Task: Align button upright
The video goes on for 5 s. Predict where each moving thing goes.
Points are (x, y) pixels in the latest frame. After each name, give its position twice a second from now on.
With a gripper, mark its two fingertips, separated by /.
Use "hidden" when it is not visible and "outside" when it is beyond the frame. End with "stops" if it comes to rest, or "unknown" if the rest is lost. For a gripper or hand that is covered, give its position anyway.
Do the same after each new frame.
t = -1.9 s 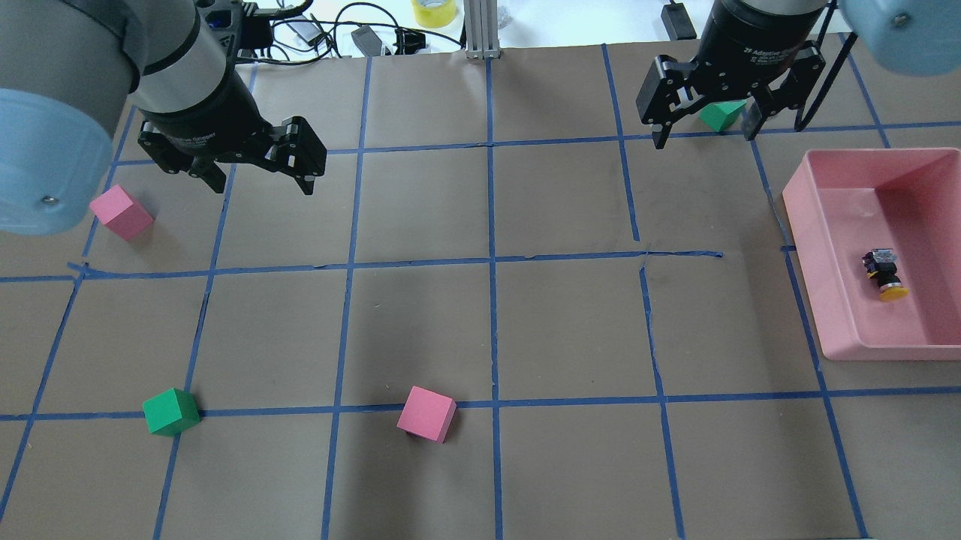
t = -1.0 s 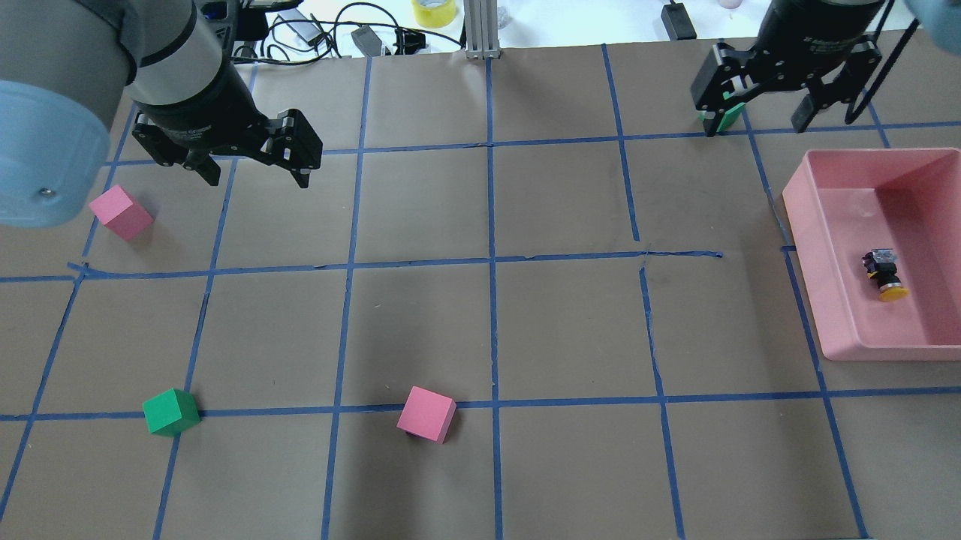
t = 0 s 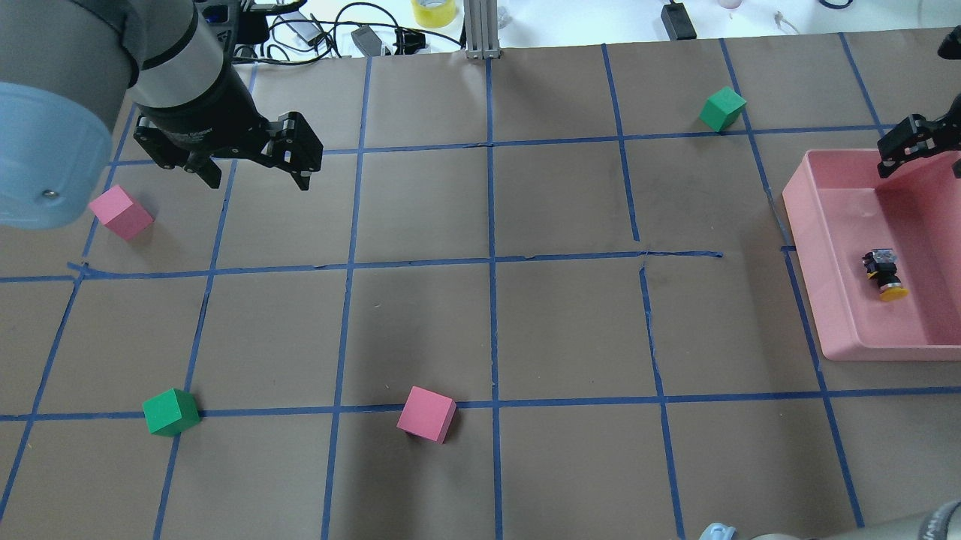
robot's right gripper: (886, 171)/(955, 172) (899, 190)/outside (900, 200)/outside (874, 223)/(935, 226) (862, 233)/(921, 236) (859, 242)/(916, 247) (855, 252)/(912, 257) (855, 253)/(912, 258) stops

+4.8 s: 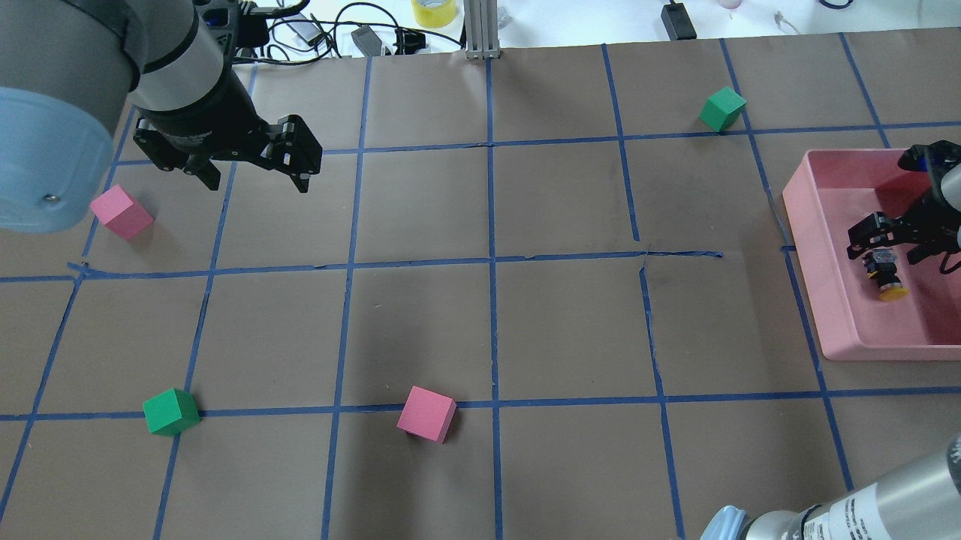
black push button with yellow cap: (884, 274) (884, 274) (883, 274) (880, 273) (906, 247) (928, 204) (840, 173) (670, 160) (543, 197) (472, 234) (462, 256)
robot's right gripper: (854, 255)/(910, 260) (850, 260)/(905, 266) (852, 263)/(903, 267) (866, 266)/(891, 267) (890, 243)/(916, 245) (910, 182)/(938, 181) (822, 133)/(850, 130) (653, 148)/(681, 146) (522, 188)/(548, 189) (453, 227)/(479, 230) (454, 248)/(477, 248)

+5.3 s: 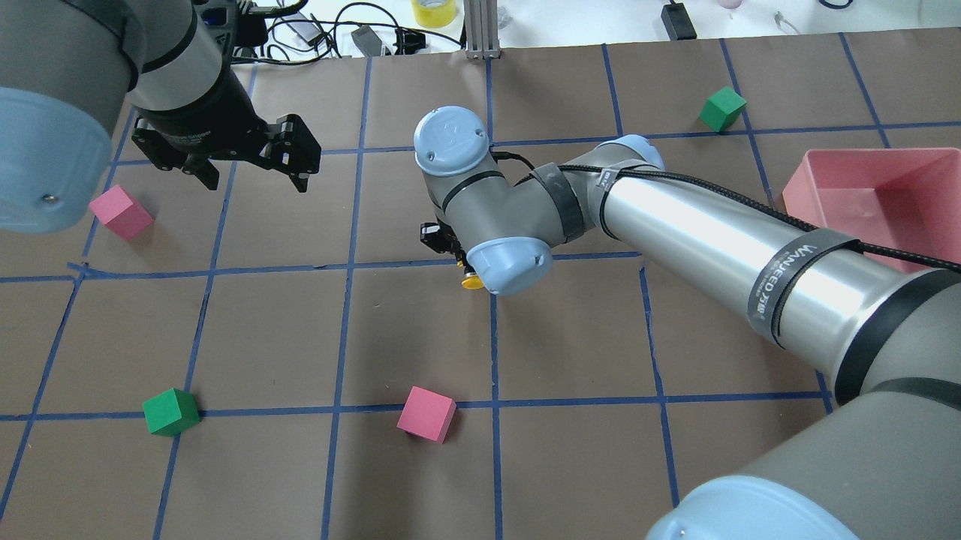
robot's right gripper: (462, 256)/(485, 256) (465, 261)/(488, 261) (469, 265)/(492, 265) (470, 267)/(492, 267) (472, 272)/(494, 272) (471, 273)/(494, 273) (469, 275)/(492, 275) (471, 277)/(493, 277) (469, 270)/(494, 270) (475, 222)/(534, 224) (554, 188)/(625, 186)

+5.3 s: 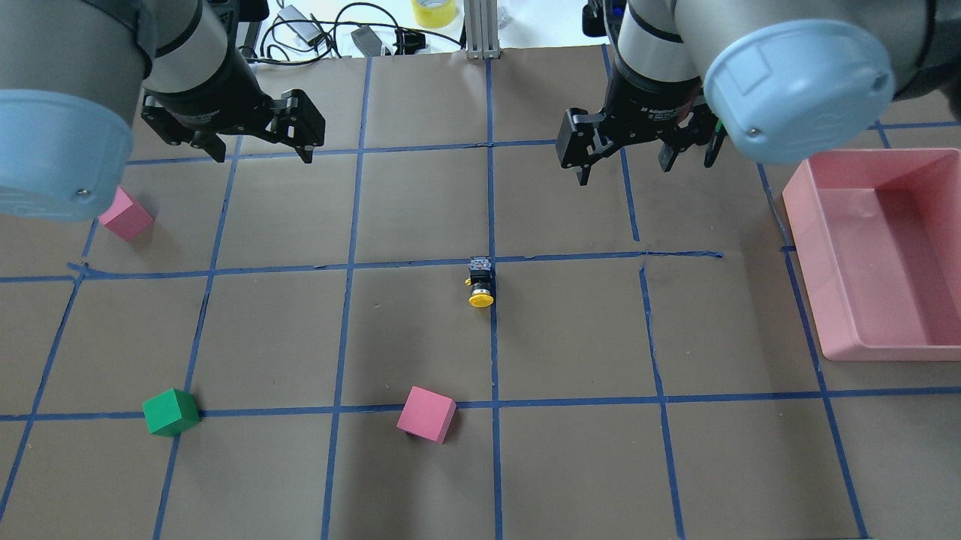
black push button with yellow cap: (480, 282) (480, 282) (480, 282) (480, 282) (480, 282) (480, 282) (480, 282) hidden hidden hidden (476, 233)
robot's left gripper: (227, 155)/(307, 154) (257, 174)/(330, 174) (325, 203)/(390, 197) (388, 242)/(448, 231) (432, 266)/(488, 256) (444, 279)/(496, 270) (456, 293)/(505, 287) (469, 293)/(493, 291) (456, 262)/(480, 259) (447, 242)/(470, 234) (467, 244)/(486, 227)
robot's right gripper: (586, 177)/(662, 165) (598, 166)/(675, 150) (616, 152)/(694, 139) (657, 137)/(738, 128) stops

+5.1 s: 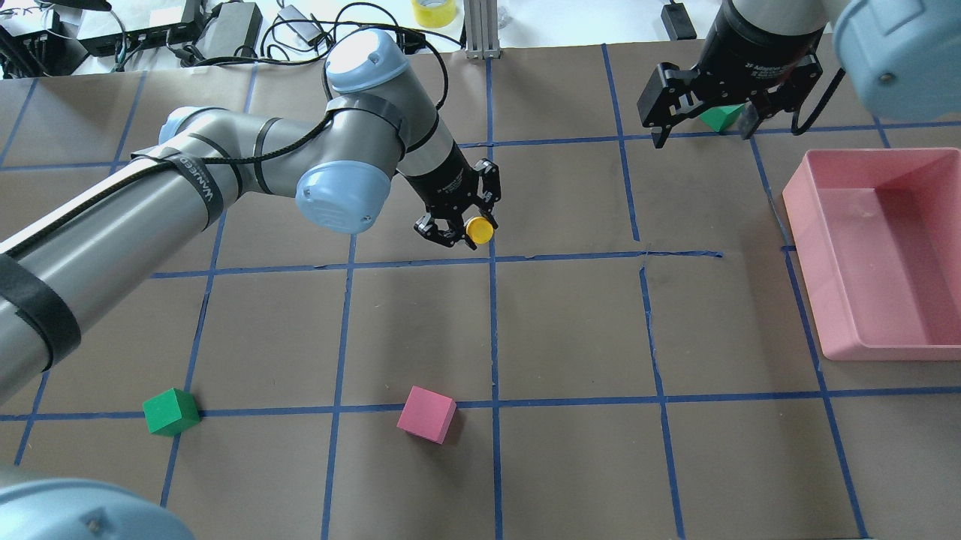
black push button with yellow cap: (476, 233) (484, 224) (488, 231) (490, 243) stops
robot's left gripper: (470, 244)/(489, 226) (480, 236)/(494, 215) (489, 241)/(501, 221) (489, 253)/(501, 233) (491, 258)/(503, 237) (476, 240)/(505, 193) (441, 180)/(483, 125) (341, 178)/(412, 137) (247, 183)/(332, 178) (224, 166)/(310, 168) (216, 163)/(301, 163)

